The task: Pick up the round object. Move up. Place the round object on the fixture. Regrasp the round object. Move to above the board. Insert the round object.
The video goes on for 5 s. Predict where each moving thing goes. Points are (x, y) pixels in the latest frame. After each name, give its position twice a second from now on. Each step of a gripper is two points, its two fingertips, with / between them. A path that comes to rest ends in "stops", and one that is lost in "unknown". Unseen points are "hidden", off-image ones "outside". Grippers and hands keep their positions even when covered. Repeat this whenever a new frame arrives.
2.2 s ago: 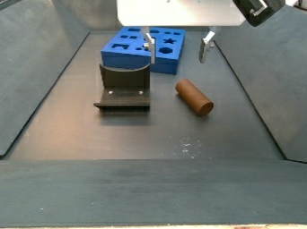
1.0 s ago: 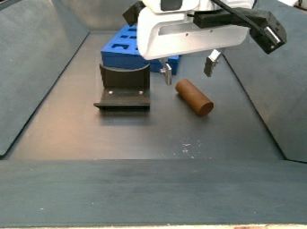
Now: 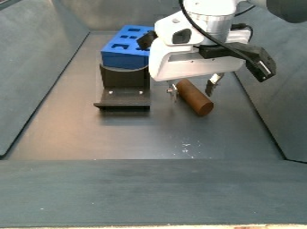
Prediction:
brown cylinder: (194, 97) (195, 98) (195, 96) (195, 93) (196, 83) (198, 69) (199, 52) (188, 33) (178, 15) (165, 3) (151, 2)
gripper: (175, 100)/(205, 95) (186, 99)/(199, 97) (184, 98)/(198, 95) (185, 95)/(198, 93) (185, 85)/(199, 83) (187, 69)/(202, 67) (191, 51)/(207, 50) (191, 28)/(208, 28) (170, 9)/(187, 9) outside/(169, 0) outside

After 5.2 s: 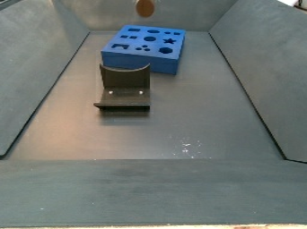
brown cylinder: (145, 2) (135, 14) (125, 22) (124, 43) (123, 64) (123, 80) stops
gripper: (134, 2)/(150, 3) (125, 13)/(142, 13) (115, 25)/(134, 24) (114, 38)/(133, 37) (115, 69)/(132, 69) (115, 83)/(130, 83) (104, 81)/(140, 81) (99, 58)/(138, 58) (95, 35)/(137, 34) (99, 8)/(139, 6) (101, 7)/(140, 3)

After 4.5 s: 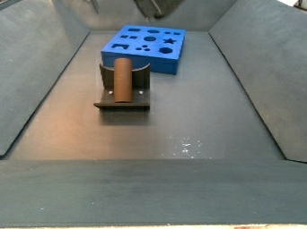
gripper: (99, 8)/(139, 6) (101, 7)/(140, 3) (101, 9)/(140, 4) (102, 11)/(141, 4) (102, 12)/(141, 5) (101, 12)/(141, 5) (100, 10)/(142, 5) (100, 9)/(142, 5) (100, 7)/(143, 4) (100, 7)/(143, 3) (106, 40)/(146, 36)

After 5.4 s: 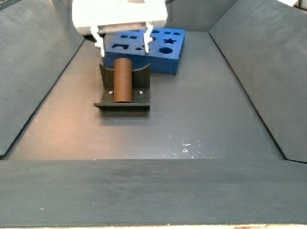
brown cylinder: (123, 80) (123, 80) (124, 80) (130, 75) (140, 51) (150, 28) (159, 10) (165, 0) (167, 0) (169, 0) (170, 0)
gripper: (109, 59)/(145, 56) (109, 73)/(144, 71) (109, 73)/(144, 71) (124, 68)/(140, 66) (132, 48)/(151, 44) (138, 17)/(160, 14) outside outside outside outside outside

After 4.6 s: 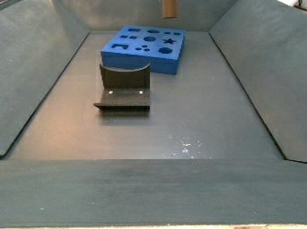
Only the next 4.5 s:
brown cylinder: (169, 0) (170, 0) (162, 6) (154, 11) (147, 14) (146, 18) (151, 21) (151, 23) (148, 27) (146, 30)
gripper: outside outside outside (147, 0)/(160, 1) (135, 5)/(148, 6) (144, 7)/(156, 8) (146, 13)/(158, 14) (145, 15)/(157, 16) (138, 17)/(150, 18) (138, 28)/(150, 29)

